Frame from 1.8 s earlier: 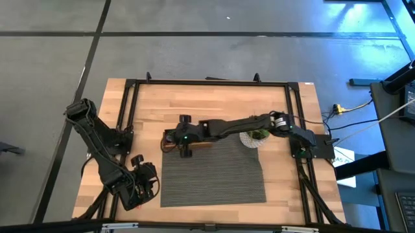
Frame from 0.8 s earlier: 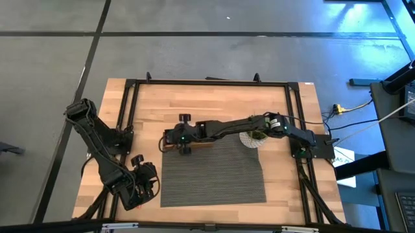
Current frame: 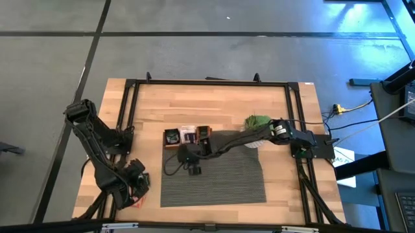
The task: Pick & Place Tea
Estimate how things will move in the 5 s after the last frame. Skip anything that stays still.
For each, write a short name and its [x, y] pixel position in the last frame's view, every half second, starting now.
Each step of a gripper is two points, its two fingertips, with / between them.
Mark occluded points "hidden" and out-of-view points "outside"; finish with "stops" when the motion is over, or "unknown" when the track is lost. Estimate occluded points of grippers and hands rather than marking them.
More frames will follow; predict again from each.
robot's left gripper: [139, 175]/[143, 180] [140, 179]/[143, 184] [143, 177]/[146, 182] [144, 174]/[146, 178] [146, 176]/[146, 177] [150, 175]/[150, 175] [158, 172]/[158, 172] [148, 178]/[148, 178] [142, 179]/[142, 179] [150, 176]/[150, 176] [154, 175]/[154, 175]
robot's right gripper: [185, 158]/[184, 152] [179, 169]/[179, 163] [179, 169]/[179, 163] [179, 169]/[179, 163] [180, 169]/[179, 163] [180, 172]/[181, 166] [174, 174]/[175, 168] [167, 179]/[169, 170] [163, 177]/[166, 170] [164, 171]/[167, 167] [164, 171]/[167, 167]

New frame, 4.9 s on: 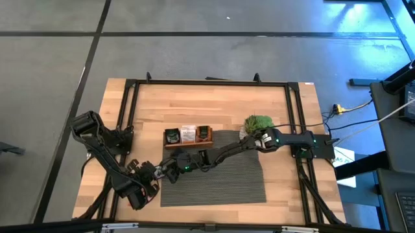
dark blue tea packet: [157, 173] [160, 173] [163, 172] [163, 171] hidden hidden hidden hidden hidden [172, 137] [172, 137]
robot's left gripper: [153, 175]/[153, 175] [155, 177]/[155, 177] [155, 177]/[155, 177] [156, 177]/[156, 177] [156, 176]/[156, 176] [152, 175]/[152, 175] [152, 174]/[152, 174] [153, 173]/[153, 174] [154, 173]/[154, 173] [154, 173]/[154, 173] [149, 192]/[149, 192]
robot's right gripper: [164, 171]/[167, 167] [166, 170]/[169, 166] [165, 170]/[169, 164] [168, 175]/[172, 170] [169, 173]/[170, 171] [172, 163]/[172, 163] [175, 139]/[175, 138] [178, 136]/[178, 136] [178, 136]/[178, 135] [175, 143]/[175, 136] [170, 176]/[170, 169]

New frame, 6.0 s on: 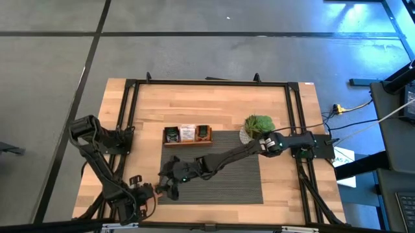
red tea packet: [141, 203] [143, 202] [144, 201] [146, 199] [148, 197] [149, 194] stops
robot's left gripper: [148, 197]/[148, 197] [153, 194]/[153, 194] [156, 192]/[156, 192] [156, 192]/[156, 192] [156, 189]/[156, 189] [160, 185]/[160, 185] stops
robot's right gripper: [157, 188]/[159, 175] [163, 188]/[167, 180] [165, 189]/[168, 182] [166, 183]/[166, 182] [168, 172]/[168, 171] [203, 136]/[203, 136] [203, 134]/[203, 134] [205, 132]/[205, 132] [204, 132]/[204, 132] [206, 136]/[206, 135] [203, 137]/[204, 133]

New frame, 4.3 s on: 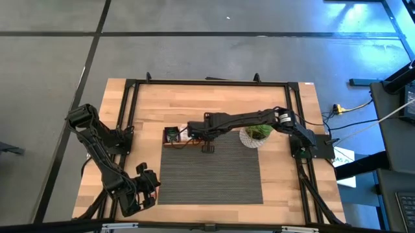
red tea packet: [150, 194] [150, 194] [151, 192] [152, 190] [154, 189] [156, 188] [158, 186] [159, 185] [162, 181] [174, 168] [191, 164]
robot's left gripper: [161, 185]/[161, 185] [160, 185]/[160, 185] [156, 189]/[156, 189] [148, 193]/[148, 194] [148, 192]/[148, 192] [151, 190]/[151, 190] [154, 188]/[154, 188] [155, 187]/[156, 187] [155, 187]/[155, 188] [158, 185]/[158, 186] [158, 184]/[158, 185]
robot's right gripper: [206, 135]/[206, 135] [206, 136]/[206, 134] [198, 140]/[199, 134] [168, 169]/[168, 161] [166, 174]/[166, 167] [163, 181]/[165, 176] [162, 180]/[165, 176] [165, 179]/[166, 176] [166, 176]/[166, 176] [175, 165]/[175, 165] [187, 163]/[187, 163]

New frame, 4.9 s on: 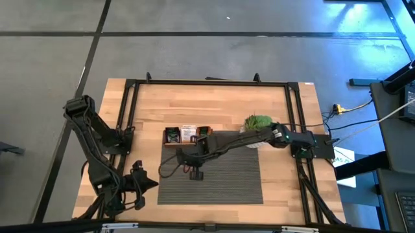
red tea packet: [189, 166] [198, 154] [206, 141] [211, 134] stops
robot's left gripper: [158, 184]/[158, 185] [158, 185]/[158, 186] [160, 182]/[160, 183] [164, 178]/[164, 179] [166, 176]/[166, 176] [169, 171]/[170, 171] [189, 171]/[189, 172] [185, 165]/[185, 166] [171, 149]/[171, 151] [174, 133]/[174, 135] [172, 135]/[172, 136]
robot's right gripper: [190, 163]/[190, 163] [174, 166]/[174, 166] [199, 141]/[199, 141] [208, 135]/[208, 135] [212, 137]/[212, 136] [208, 137]/[209, 132] [221, 148]/[222, 142] [248, 152]/[246, 146] [254, 144]/[254, 138] [254, 128]/[256, 122] [253, 133]/[254, 127]

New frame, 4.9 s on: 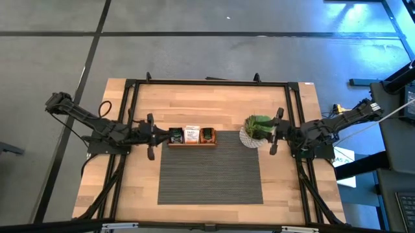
robot's left gripper: [173, 133]/[173, 135] [164, 133]/[164, 134] [162, 136]/[162, 138] [161, 143]/[160, 144] stops
robot's right gripper: [254, 129]/[255, 123] [252, 137]/[253, 131] [250, 139]/[250, 133] [248, 144]/[248, 138] [245, 150]/[245, 144] [242, 160]/[241, 153] [255, 151]/[254, 145] [263, 141]/[262, 135] stops

